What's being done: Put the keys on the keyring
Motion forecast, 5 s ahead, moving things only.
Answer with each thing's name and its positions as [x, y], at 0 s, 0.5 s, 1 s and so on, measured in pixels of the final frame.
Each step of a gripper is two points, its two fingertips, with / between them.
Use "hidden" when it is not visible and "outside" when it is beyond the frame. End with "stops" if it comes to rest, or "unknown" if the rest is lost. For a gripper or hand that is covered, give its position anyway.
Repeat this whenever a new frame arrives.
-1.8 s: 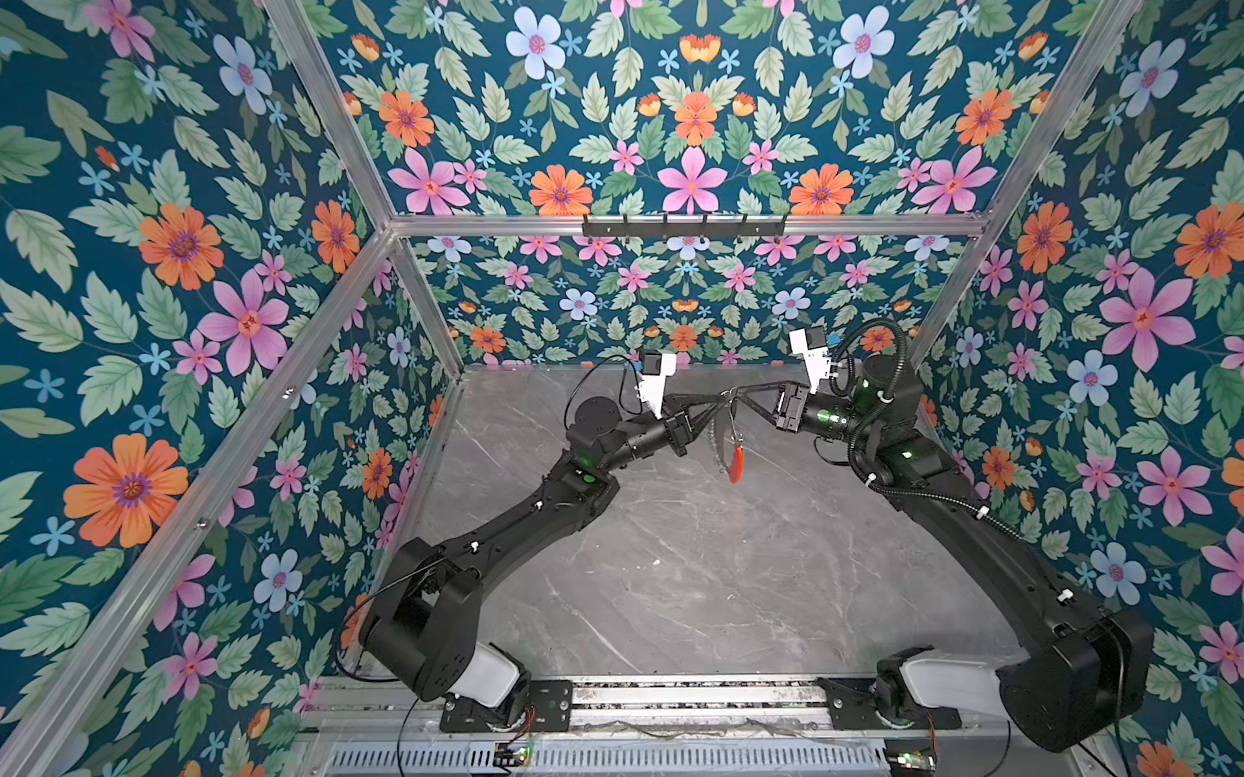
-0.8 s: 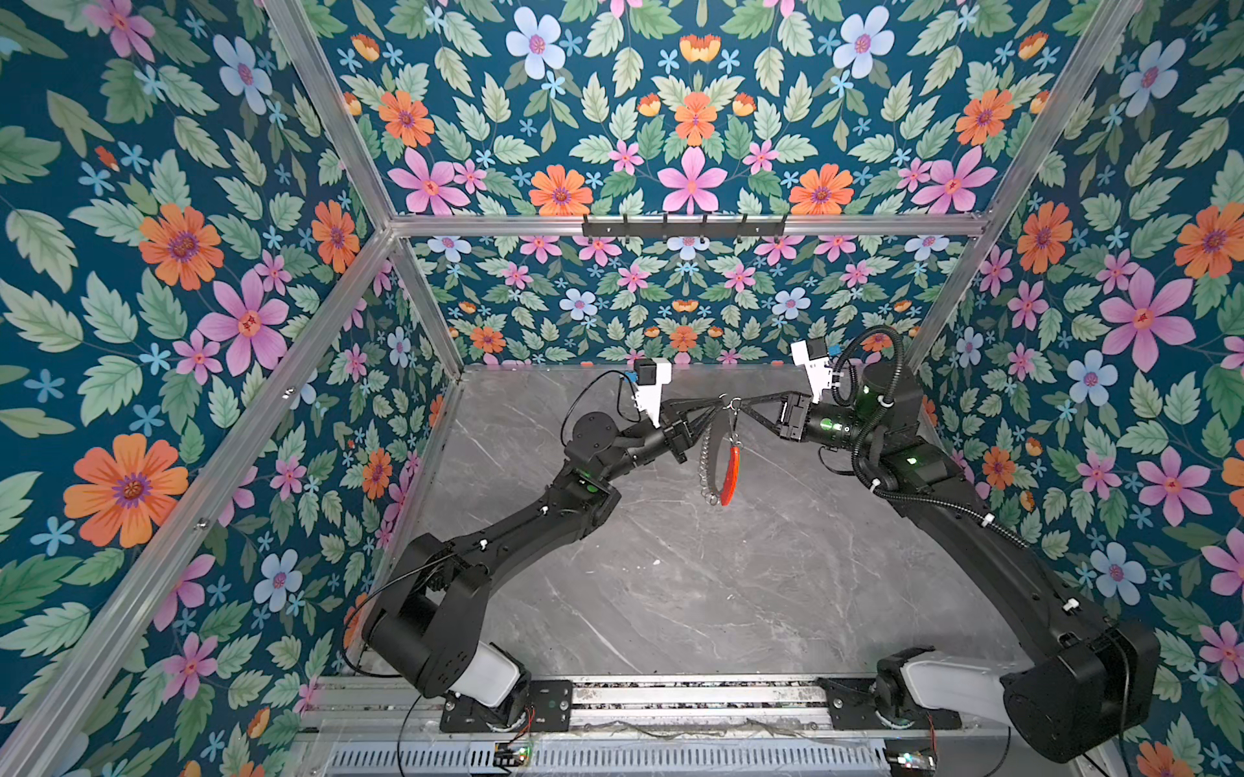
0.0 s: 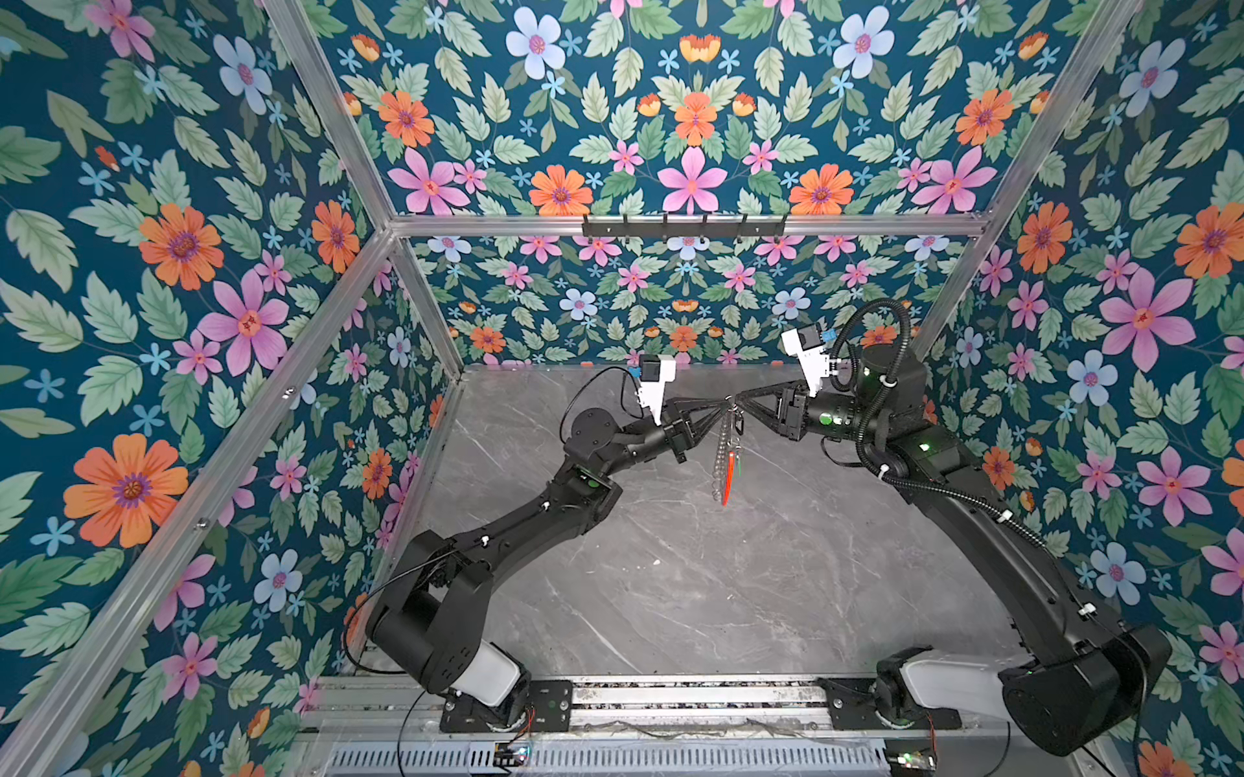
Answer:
key with green tag: [731, 464] [727, 460] [737, 449] hidden [727, 458] [735, 458] hidden [729, 456] [732, 459] [733, 471] [712, 488]
key with black tag: [739, 422] [735, 420] [744, 420] [742, 415] [738, 415] [738, 418] [738, 418] [736, 417] [739, 420] [742, 433] [733, 454]
robot's left gripper: [727, 402]/[727, 402] [728, 400]/[728, 400] [726, 400]/[726, 400] [726, 399]/[726, 399] [726, 399]/[726, 399] [727, 397]/[727, 397] [728, 398]/[728, 398] [729, 396]/[729, 396] [727, 396]/[729, 399] [710, 425]/[716, 439] [717, 430]/[718, 444]
robot's right gripper: [737, 398]/[741, 396] [730, 405]/[732, 403] [733, 412]/[734, 411] [744, 404]/[749, 401] [740, 398]/[741, 397] [749, 400]/[751, 399] [739, 393]/[741, 391] [736, 397]/[736, 397] [738, 396]/[738, 396] [734, 419]/[734, 419] [730, 443]/[730, 443]

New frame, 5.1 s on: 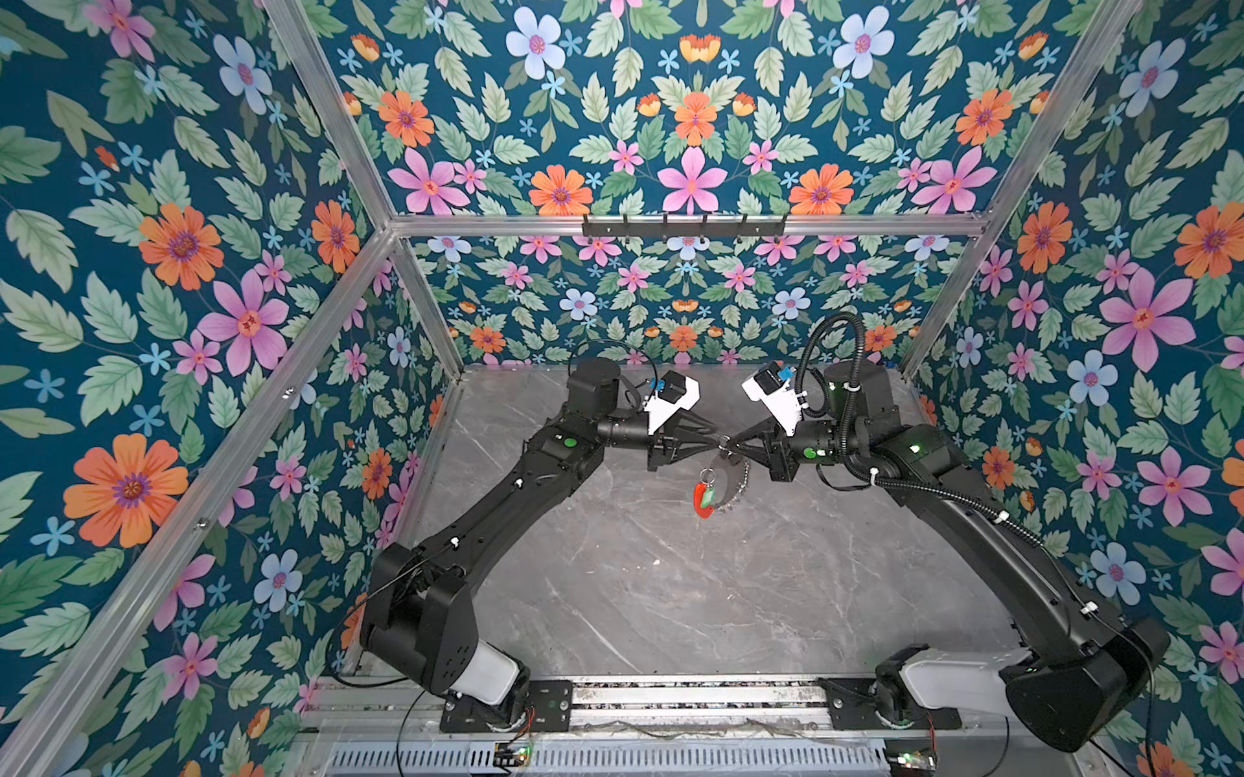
metal keyring with red handle: [723, 480] [716, 478] [709, 477] [710, 474] [717, 472] [713, 469] [704, 461] [695, 452] [699, 454] [703, 456] [713, 456]
key with green tag: [707, 491] [706, 489] [704, 487] [715, 485] [733, 484] [722, 481] [709, 476] [703, 466] [706, 466] [709, 466] [721, 463]
key with black tag: [731, 458] [726, 454] [721, 450] [721, 448] [723, 447] [718, 447] [713, 444] [709, 440] [714, 438] [718, 436] [726, 430]
robot's left gripper: [718, 431]/[719, 444] [721, 438]/[721, 439] [716, 439]/[716, 439] [716, 433]/[716, 433] [714, 429]/[714, 429] [713, 429]/[713, 429] [711, 420]/[711, 420] [712, 415]/[712, 415] stops
robot's right gripper: [729, 444]/[729, 444] [724, 441]/[724, 441] [723, 437]/[728, 431] [722, 425]/[725, 422] [724, 431]/[726, 429] [725, 430]/[725, 429] [715, 428]/[715, 428] [726, 426]/[729, 423] [734, 412]/[737, 409] [723, 416]/[726, 413] [721, 411]/[721, 411]

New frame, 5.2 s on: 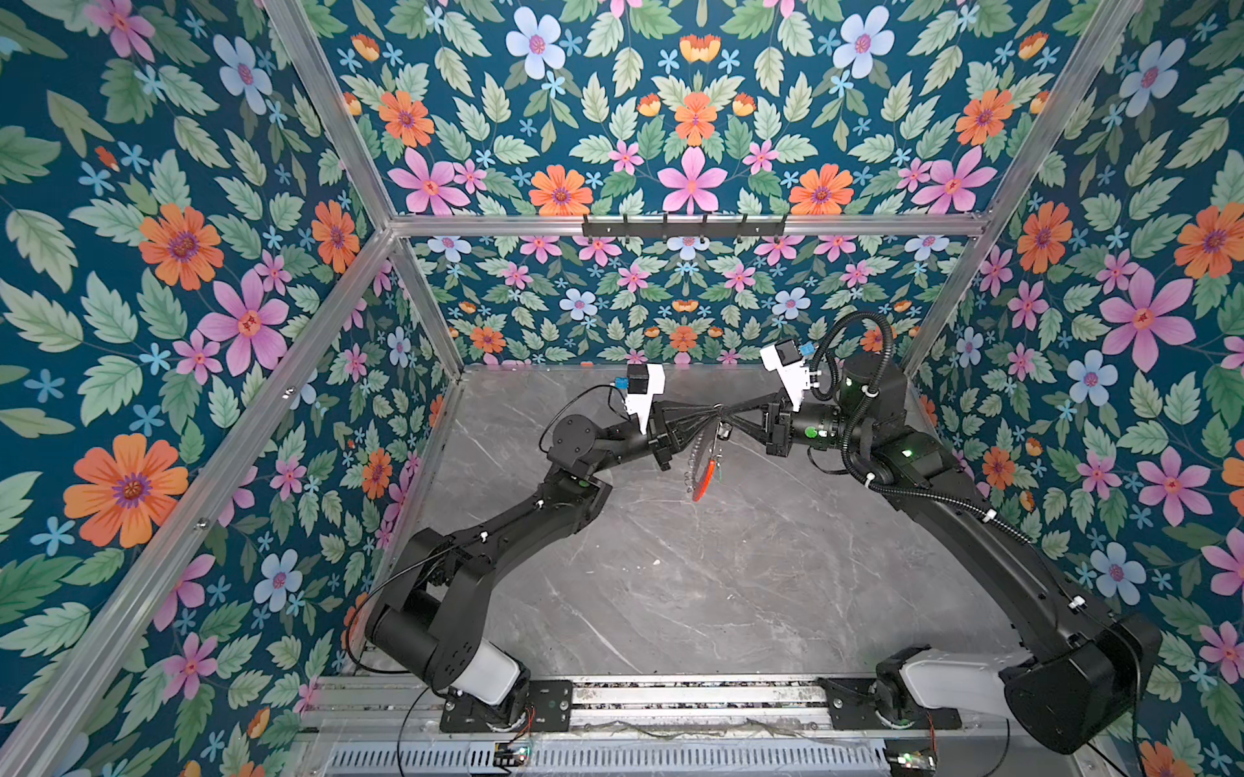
metal keyring with red handle: [706, 456] [711, 472] [711, 484] [708, 487] [704, 489] [711, 474] [709, 459] [706, 452] stops
key with green tag: [713, 464] [717, 490] [707, 495] [709, 500] [709, 504] [720, 488] [718, 470] [715, 461] [711, 455] [707, 453] hidden
key with black tag: [723, 429] [719, 451] [725, 462] [723, 464] [717, 467] [718, 449] [718, 429] [715, 420] stops
robot's left gripper: [718, 412]/[718, 412] [705, 427]/[708, 438] [711, 434]/[712, 445] [716, 439]/[717, 446] [716, 451]/[716, 451] [710, 429]/[710, 429] [707, 411]/[707, 411] [708, 400]/[708, 400] stops
robot's right gripper: [722, 412]/[722, 412] [717, 432]/[717, 432] [719, 448]/[719, 448] [717, 450]/[717, 450] [718, 454]/[724, 448] [724, 431]/[730, 427] [720, 427]/[722, 423] [717, 422]/[718, 420] [722, 419]/[722, 418] [725, 416]/[729, 411] [720, 408]/[722, 407]

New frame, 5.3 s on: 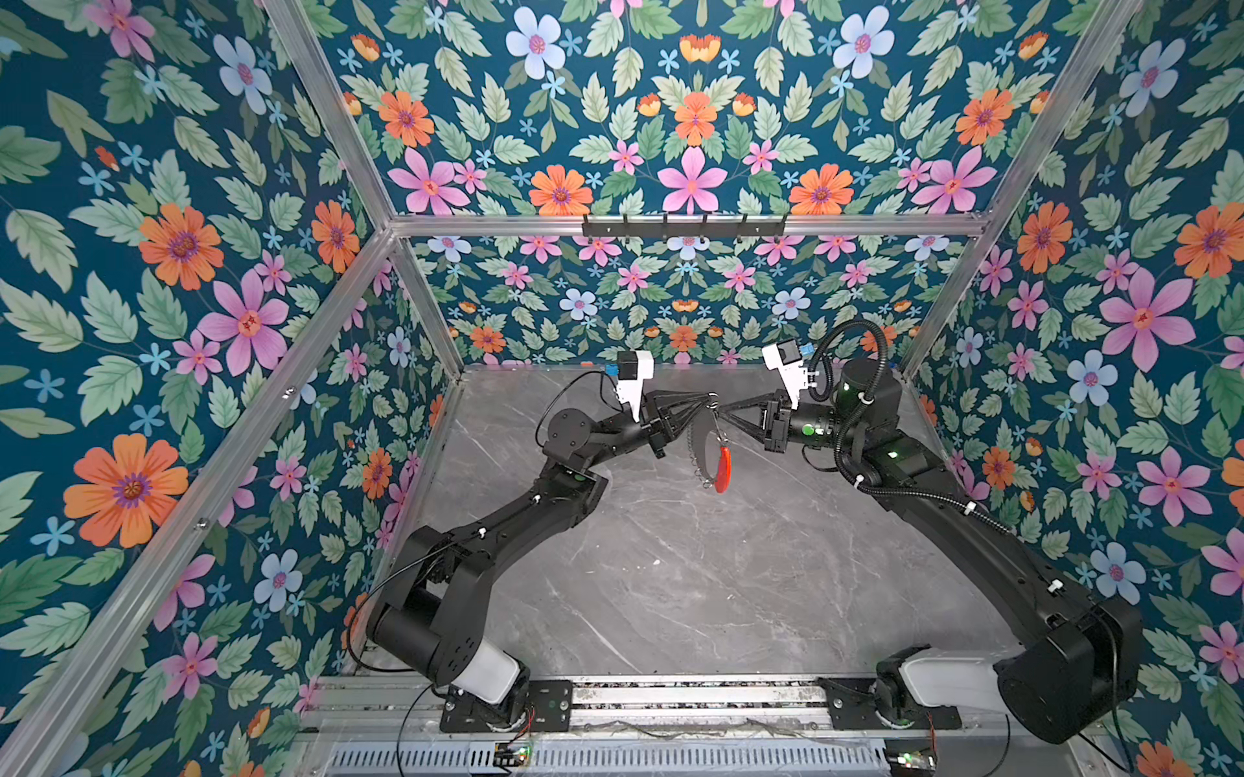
metal keyring with red handle: [709, 449] [686, 439] [709, 449] [716, 454] [713, 453] [703, 471] [700, 481] [701, 483] [710, 480] [719, 461] [713, 440]
key with green tag: hidden [700, 447] hidden [723, 466] [716, 466] [699, 485] [695, 493] [696, 495] [700, 493] hidden hidden
key with black tag: [715, 410] [707, 423] [726, 425] [727, 427] [722, 427] [718, 453] [718, 463] [720, 464] [726, 462] [730, 445] [721, 429]
robot's left gripper: [709, 397]/[709, 397] [715, 397]/[715, 397] [716, 398]/[716, 398] [715, 400]/[715, 400] [716, 401]/[716, 401] [704, 428]/[709, 440] [713, 441]/[715, 451] [717, 448]/[717, 449] [717, 445]/[717, 445] [714, 421]/[714, 421] [714, 411]/[714, 411]
robot's right gripper: [720, 410]/[720, 410] [712, 414]/[712, 414] [732, 416]/[735, 413] [724, 405]/[727, 402] [721, 405]/[721, 405] [720, 434]/[720, 434] [717, 449]/[718, 449] [718, 448]/[718, 448] [723, 441]/[730, 434] [725, 435]/[732, 428] [716, 431]/[716, 430]

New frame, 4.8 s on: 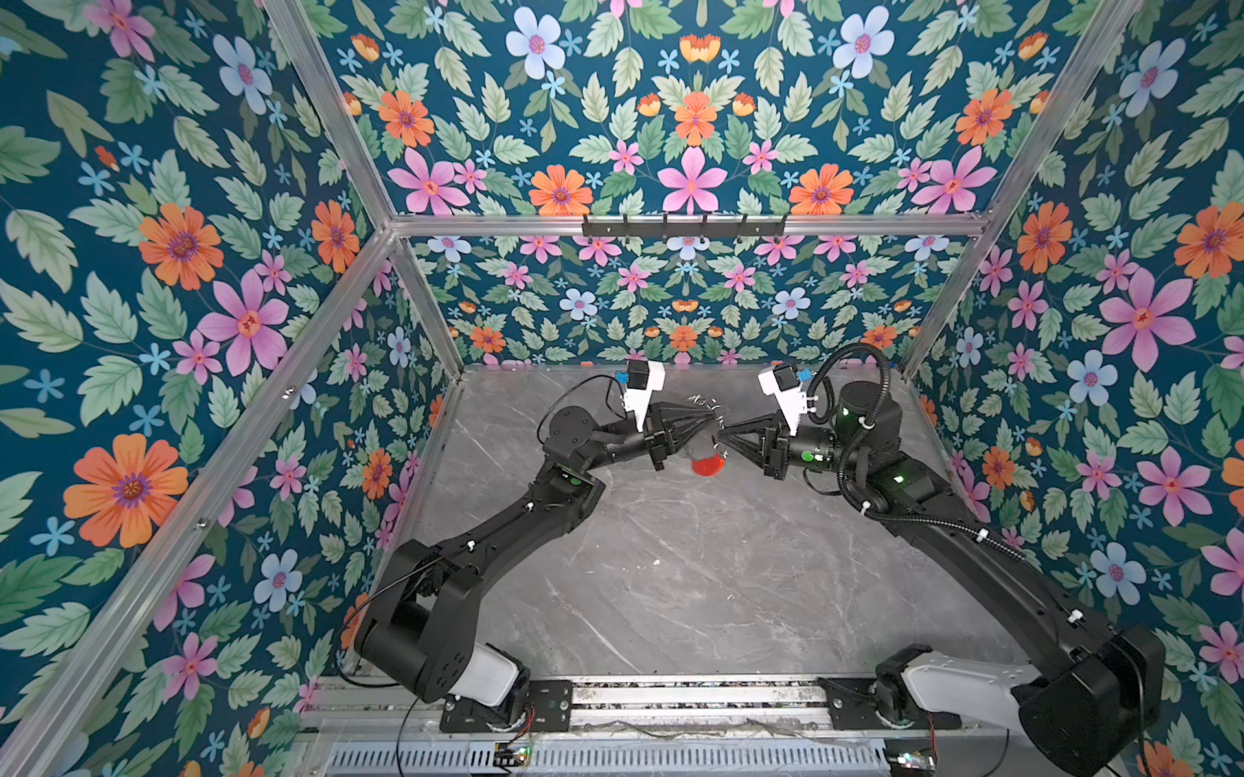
metal keyring with red handle: [702, 435] [730, 447] [717, 455] [706, 453] [718, 451] [706, 460] [711, 470] [722, 469] [717, 474] [722, 467] [716, 463]
key with green tag: hidden hidden hidden hidden [741, 458] hidden [700, 484] [706, 477] [711, 487] [724, 481] [727, 473]
key with black tag: [717, 429] [727, 429] [726, 430] [723, 431] [725, 431] [724, 433] [731, 449] [734, 454] [725, 456] [727, 444] [729, 436]
robot's right gripper: [720, 434]/[722, 431] [714, 431]/[714, 430] [741, 438]/[753, 426] [732, 410]/[737, 405] [726, 408]/[726, 407] [728, 408]/[728, 408] [734, 428]/[734, 428] [731, 433]/[731, 433] [728, 433]/[729, 433] [734, 434]/[739, 428] [726, 429]/[726, 428]

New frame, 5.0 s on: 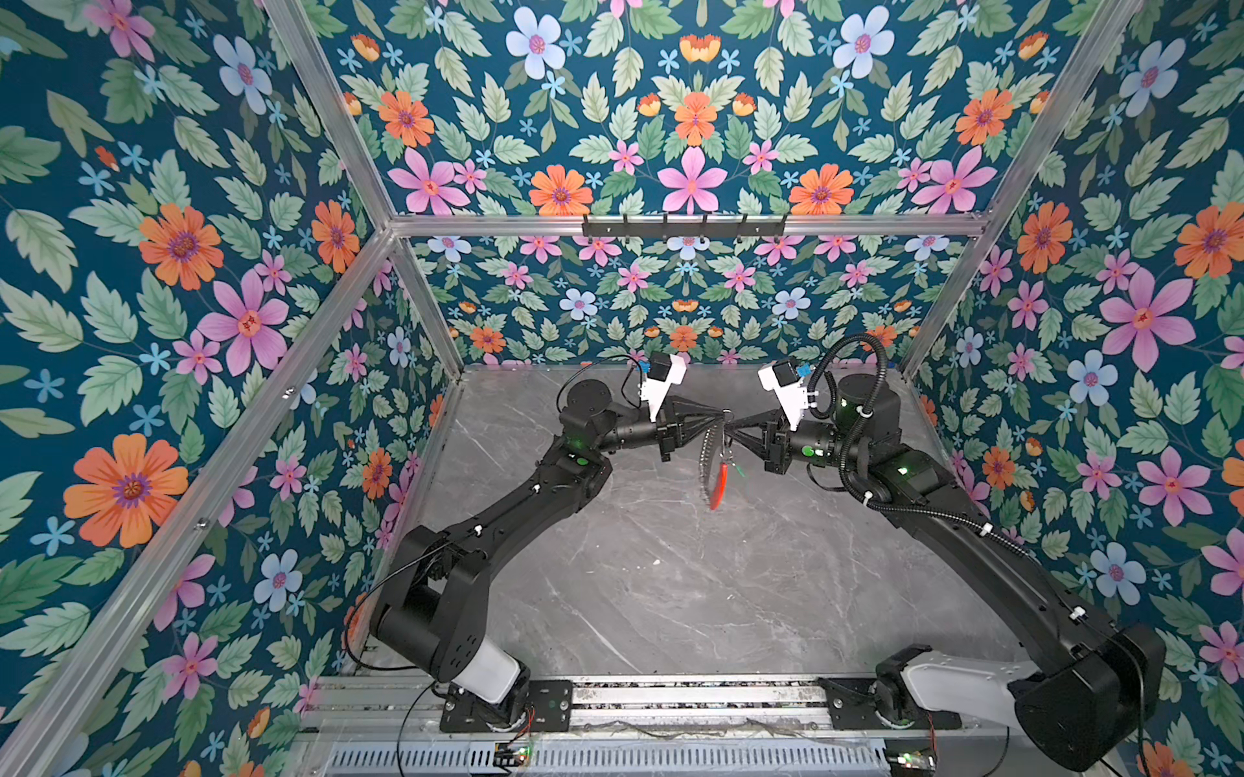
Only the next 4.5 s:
metal keyring with red handle: [715, 462] [719, 453] [721, 451] [694, 443] [717, 443] [704, 451] [741, 447] [723, 445] [707, 446] [710, 453]
key with green tag: [727, 472] [717, 466] [728, 457] [715, 460] [712, 459] [704, 462] [752, 455] hidden [694, 460] [713, 467]

